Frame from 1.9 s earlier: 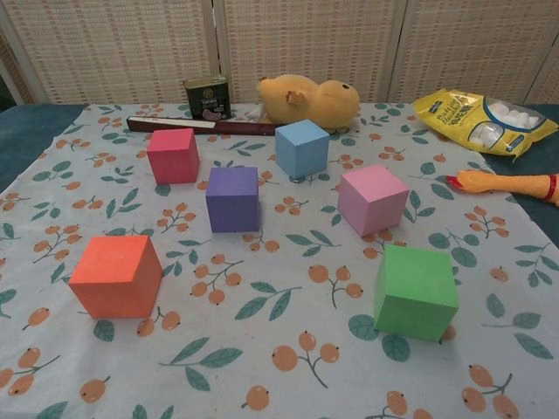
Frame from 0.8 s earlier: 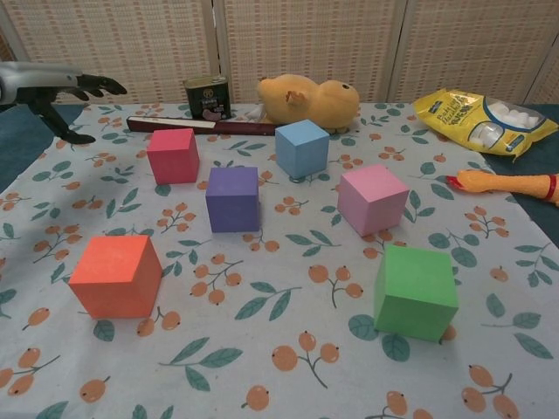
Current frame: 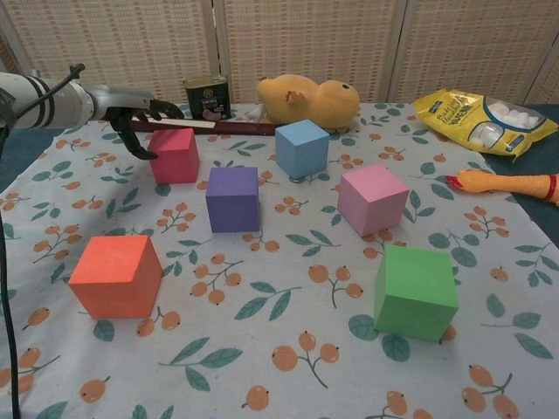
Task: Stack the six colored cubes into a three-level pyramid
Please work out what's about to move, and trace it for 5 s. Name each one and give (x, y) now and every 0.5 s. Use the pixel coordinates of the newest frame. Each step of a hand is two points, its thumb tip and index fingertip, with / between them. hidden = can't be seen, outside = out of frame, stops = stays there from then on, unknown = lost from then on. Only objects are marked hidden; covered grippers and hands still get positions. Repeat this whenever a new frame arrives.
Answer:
red cube: (174, 156) (168, 144) (146, 140) (157, 192) (180, 192) (185, 192) (190, 193) stops
left robot hand: (156, 156)/(183, 117) (159, 149)/(176, 113) (135, 149)/(158, 108) (141, 203)/(177, 160) (169, 202)/(201, 161) (176, 201)/(206, 161) (181, 201)/(211, 162) (182, 205)/(212, 166) (183, 206)/(217, 163) (182, 207)/(220, 158) (177, 207)/(216, 159)

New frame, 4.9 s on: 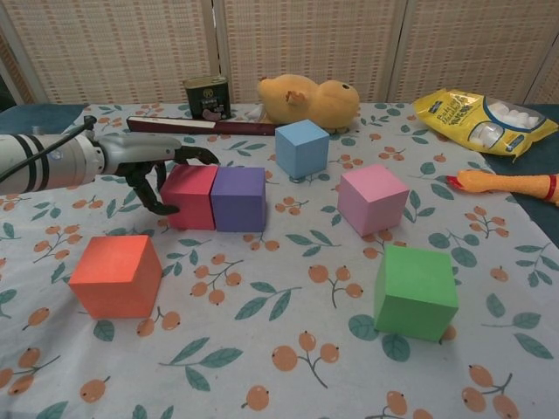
pink cube: (373, 199) (373, 199) (373, 199) (373, 199) (373, 199) (354, 178) (318, 174) (303, 185) (294, 195) stops
left robot hand: (178, 210)/(218, 163) (170, 192)/(211, 140) outside outside outside outside outside outside outside outside outside
right robot hand: outside outside outside (412, 191)/(355, 124) (397, 208)/(353, 163) (373, 187)/(346, 144) (333, 182)/(312, 140) (316, 192)/(297, 151) (306, 203)/(288, 162) (300, 202)/(283, 161) (299, 202)/(283, 161)

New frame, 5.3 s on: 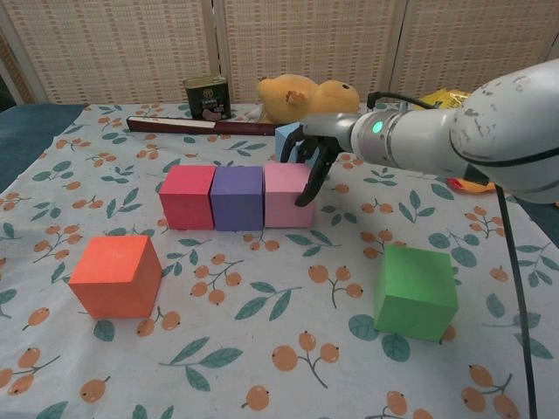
pink cube: (288, 195) (286, 196) (286, 196) (286, 196) (286, 196) (285, 196) (283, 197) (278, 197) stops
left robot hand: outside outside outside (0, 140)/(4, 72) (0, 140)/(4, 71) (0, 140)/(5, 71) outside (0, 164)/(14, 88) (17, 221)/(66, 140) (67, 273)/(140, 194) (102, 292)/(167, 222)
right robot hand: (297, 203)/(281, 162) (294, 205)/(279, 163) (296, 208)/(277, 147) (296, 209)/(276, 146) (317, 200)/(289, 133) (341, 210)/(309, 142) (325, 218)/(293, 151) (344, 201)/(311, 131) (435, 162)/(400, 81) (515, 164)/(478, 76) (543, 167)/(504, 75)

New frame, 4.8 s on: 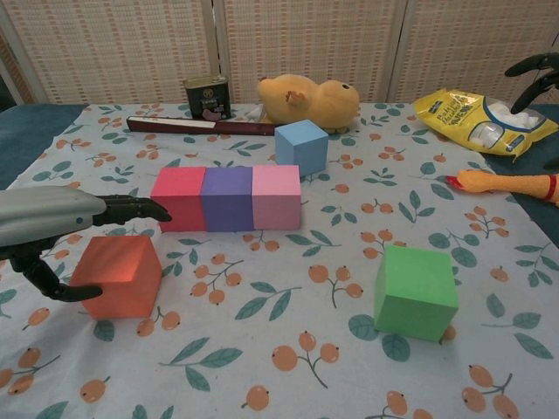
orange cube: (117, 276) (115, 276) (112, 258) (154, 148) (176, 140) (194, 145) (196, 152) (196, 156) (195, 157) stops
left robot hand: (100, 291)/(169, 218) (105, 294)/(163, 230) (105, 274)/(147, 230) (146, 160)/(186, 120) (170, 149)/(213, 118) (188, 153)/(233, 121) (189, 158)/(234, 127) (190, 162)/(235, 131) (189, 163)/(234, 132) (187, 164)/(231, 132) (188, 166)/(236, 125)
right robot hand: (545, 166)/(506, 73) (539, 170)/(500, 79) (538, 168)/(499, 77) (550, 161)/(514, 67) (557, 157)/(528, 63) (557, 158)/(528, 64) (557, 160)/(528, 66) (557, 161)/(528, 67) stops

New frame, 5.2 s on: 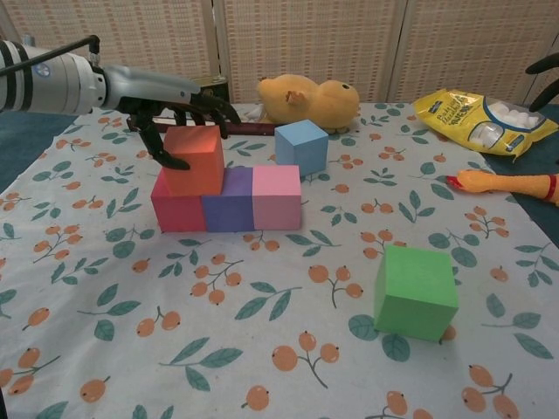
light blue cube: (301, 149) (301, 149) (301, 149) (301, 149) (301, 149) (301, 149) (301, 149) (301, 149) (307, 137) (318, 117) (330, 111)
left robot hand: (189, 167)/(239, 122) (189, 167)/(243, 119) (187, 171)/(241, 123) (179, 157)/(234, 105) (128, 112)/(173, 50) (47, 105)/(84, 34) (9, 112)/(47, 38) (0, 108)/(30, 34) (0, 102)/(21, 27) (0, 95)/(17, 19) (0, 102)/(26, 27)
right robot hand: (556, 162)/(527, 71) (557, 162)/(528, 70) (557, 162)/(528, 72) (557, 159)/(529, 68) (537, 145)/(505, 57) (436, 126)/(395, 56) (352, 134)/(307, 82) (325, 154)/(280, 109) (326, 146)/(288, 105) (333, 123)/(306, 87) (348, 113)/(317, 78)

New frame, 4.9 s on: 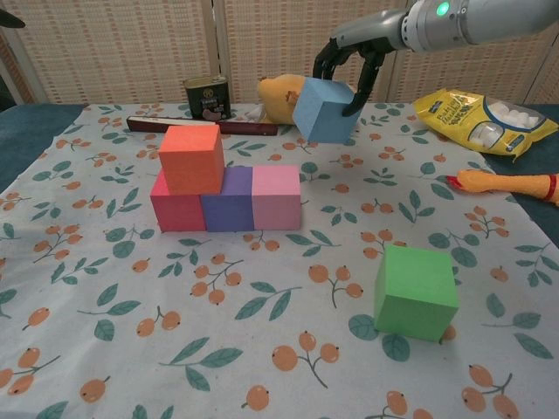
light blue cube: (327, 111) (345, 112) (292, 133) (277, 142) (272, 150) (267, 152) (263, 155) (261, 158) stops
left robot hand: (0, 99)/(24, 24) (0, 118)/(38, 38) (3, 131)/(41, 42) (0, 139)/(40, 52) (0, 141)/(38, 54) (0, 145)/(38, 58) (0, 146)/(37, 59) (0, 142)/(35, 56) (0, 140)/(28, 54) stops
right robot hand: (343, 113)/(314, 79) (368, 111)/(327, 74) (311, 134)/(275, 93) (291, 145)/(258, 106) (283, 153)/(250, 113) (276, 155)/(245, 113) (272, 157)/(237, 106) (276, 158)/(235, 104) (283, 152)/(231, 105) (288, 160)/(237, 118) (286, 167)/(238, 124)

